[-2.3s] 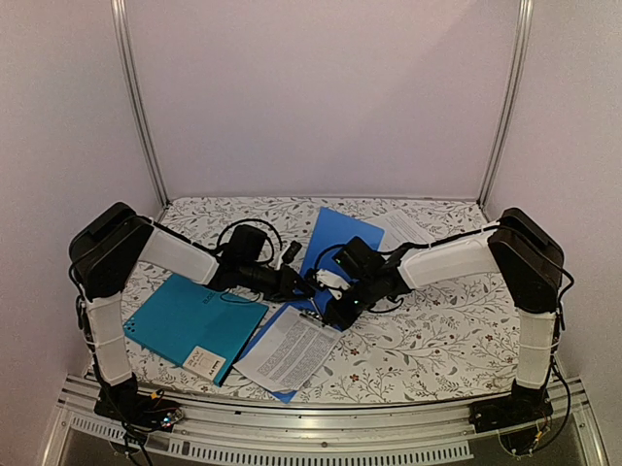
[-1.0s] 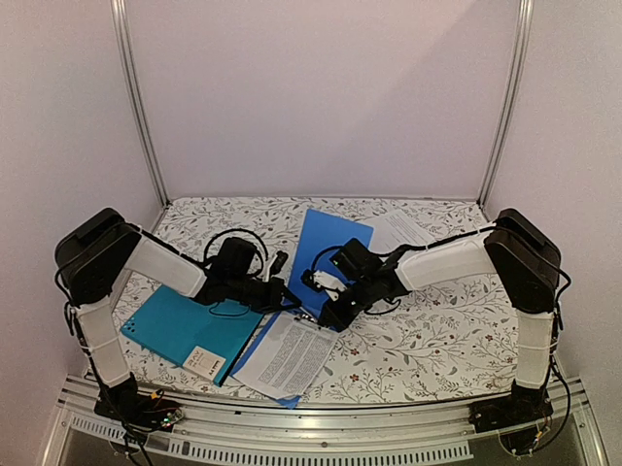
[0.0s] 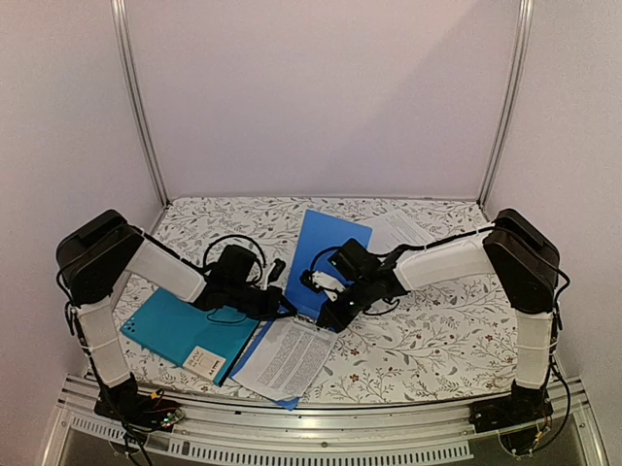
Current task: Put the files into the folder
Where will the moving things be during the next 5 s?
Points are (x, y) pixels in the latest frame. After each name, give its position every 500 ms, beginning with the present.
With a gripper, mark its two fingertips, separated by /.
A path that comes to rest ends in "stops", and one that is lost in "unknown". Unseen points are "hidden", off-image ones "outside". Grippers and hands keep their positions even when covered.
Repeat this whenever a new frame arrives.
densely printed sheets: (287, 358) (285, 354) (286, 349) (288, 347) (289, 346) (289, 346) (288, 348) stops
robot's left gripper: (294, 316)/(294, 316) (297, 312)/(297, 312) (300, 312)/(300, 312) (305, 308)/(305, 308) (307, 303)/(307, 303) (308, 303)/(308, 303) (304, 304)/(308, 305) (296, 305)/(303, 307) (295, 306)/(299, 306) (300, 300)/(301, 300) (298, 301)/(301, 301)

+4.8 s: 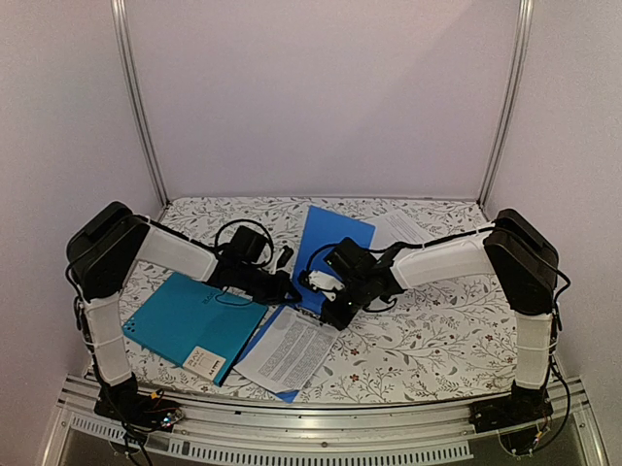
blue folder: (304, 302) (304, 303) (303, 304) (303, 304) (304, 303) (308, 305) (318, 311) (328, 317) (334, 319) stops
densely printed sheets: (287, 350) (287, 352) (287, 353) (287, 353) (286, 353) (289, 350) (298, 347) (307, 344) (312, 344) (310, 350) (307, 355)
robot's left gripper: (300, 299)/(301, 299) (296, 302)/(300, 301) (296, 304)/(302, 303) (299, 308)/(300, 308) (298, 307)/(298, 307) (297, 304)/(298, 303) (286, 298)/(293, 294) (278, 265)/(302, 266) (284, 266)/(306, 269) (274, 280)/(297, 283) (273, 285)/(297, 288)
robot's right gripper: (325, 324)/(325, 324) (325, 325)/(325, 325) (324, 326)/(324, 326) (325, 326)/(325, 326) (324, 326)/(324, 326) (323, 325)/(323, 325) (324, 325)/(324, 325) (339, 327)/(344, 318) (357, 321)/(375, 300) (395, 300)/(432, 287) (381, 293)/(414, 283)

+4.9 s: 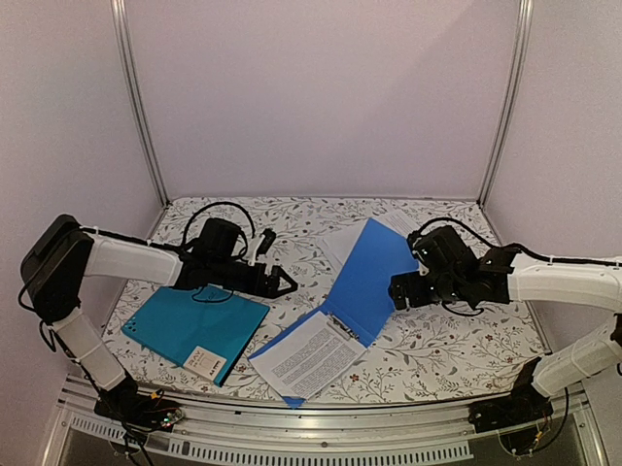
blue folder: (337, 314) (322, 324) (303, 340) (288, 356) (283, 362) (283, 365) (284, 369) (290, 367) (308, 350) (318, 304) (310, 281)
densely printed sheets: (308, 354) (302, 357) (291, 363) (279, 372) (276, 377) (276, 377) (281, 376) (291, 370) (309, 352) (319, 306) (310, 284)
robot's left gripper: (274, 284)/(298, 288) (264, 281)/(291, 285) (247, 278)/(277, 284) (237, 260)/(269, 265) (226, 244)/(257, 245) (249, 302)/(279, 311) (255, 345)/(286, 365) (255, 346)/(286, 368) (272, 332)/(305, 352) (284, 286)/(316, 294) (250, 267)/(281, 269)
robot's right gripper: (390, 292)/(426, 284) (360, 308)/(388, 289) (320, 354)/(345, 317) (311, 384)/(330, 342) (310, 406)/(322, 362) (311, 414)/(318, 370) (316, 419)/(323, 375) (340, 426)/(349, 381) (363, 338)/(396, 313) (365, 319)/(400, 304) (370, 310)/(405, 298)

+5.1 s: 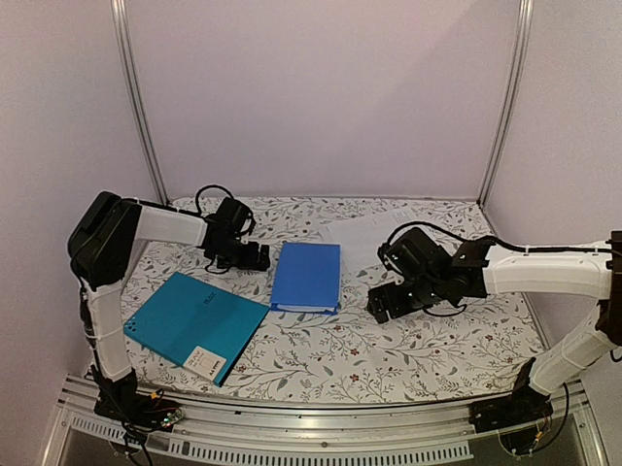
blue folder: (306, 278) (297, 276) (287, 275) (255, 273) (250, 274) stops
densely printed sheets: (306, 281) (297, 279) (288, 278) (256, 276) (252, 276) hidden hidden hidden (252, 276) stops
teal folder with black interior: (196, 326) (195, 326) (194, 326) (193, 326) (193, 326) (193, 326) (193, 326) (199, 330) (216, 337) (241, 344) (244, 345)
robot's left gripper: (238, 265)/(269, 266) (221, 271)/(252, 270) (211, 267)/(243, 261) (194, 278)/(225, 269) (166, 283)/(197, 270) (141, 294)/(170, 278) (139, 305)/(164, 284) (149, 302)/(171, 280) (163, 312)/(181, 291) (195, 320)/(215, 303) (187, 313)/(216, 298)
robot's right gripper: (369, 308)/(404, 296) (322, 294)/(355, 288) (297, 284)/(327, 284) (252, 264)/(280, 267) (286, 274)/(318, 269) (242, 322)/(268, 319) (227, 339)/(250, 348) (221, 343)/(242, 354) (246, 345)/(270, 356) (300, 341)/(328, 352) (314, 352)/(343, 362)

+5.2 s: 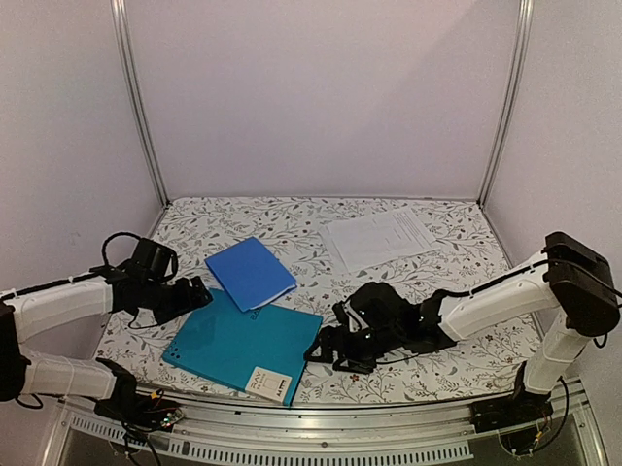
teal folder with black interior: (244, 345) (247, 345) (259, 348) (301, 345) (343, 326) (358, 298) (356, 275) (347, 303) (345, 325) stops
stack of white papers: (379, 239) (379, 239) (379, 239) (379, 239) (379, 239) (381, 238) (387, 235) stops
robot's left gripper: (181, 311)/(211, 298) (182, 328)/(205, 317) (191, 335)/(211, 326) (238, 334)/(260, 330) (286, 316)/(310, 314) (295, 282)/(330, 282) (251, 236)/(284, 228) (208, 260)/(242, 251) (196, 264)/(233, 260) (251, 246)/(285, 246) (308, 261)/(336, 261)
robot's right gripper: (305, 357)/(333, 366) (284, 360)/(307, 371) (294, 361)/(311, 371) (346, 368)/(357, 374) (396, 346)/(396, 346) (410, 308)/(410, 308) (394, 291)/(394, 291) (339, 335)/(339, 335) (335, 396)/(350, 357) (354, 371)/(385, 334) (408, 346)/(447, 344)

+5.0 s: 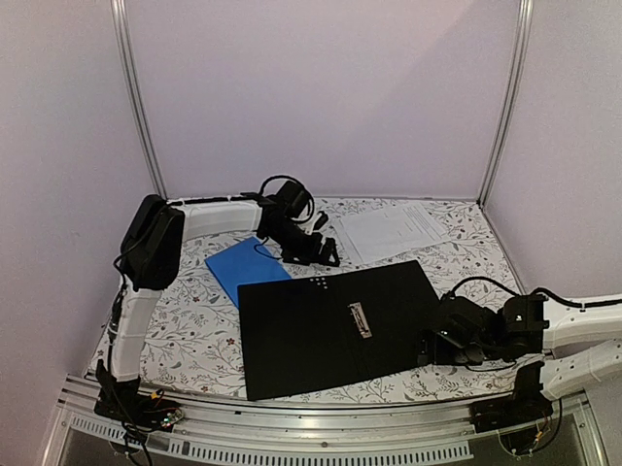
teal folder with black interior: (345, 329) (337, 335) (323, 338) (316, 334) (331, 337) (336, 342) stops
robot's left gripper: (311, 263)/(339, 264) (313, 281)/(335, 281) (290, 291)/(311, 293) (276, 291)/(300, 294) (270, 319)/(295, 321) (255, 315)/(289, 322) (285, 298)/(312, 306) (306, 314)/(325, 321) (309, 318)/(327, 325) stops
robot's right gripper: (413, 349)/(451, 350) (415, 346)/(446, 363) (396, 328)/(428, 343) (386, 308)/(419, 320) (366, 281)/(398, 287) (367, 292)/(390, 290) (348, 315)/(360, 313) (346, 319)/(353, 318) stops

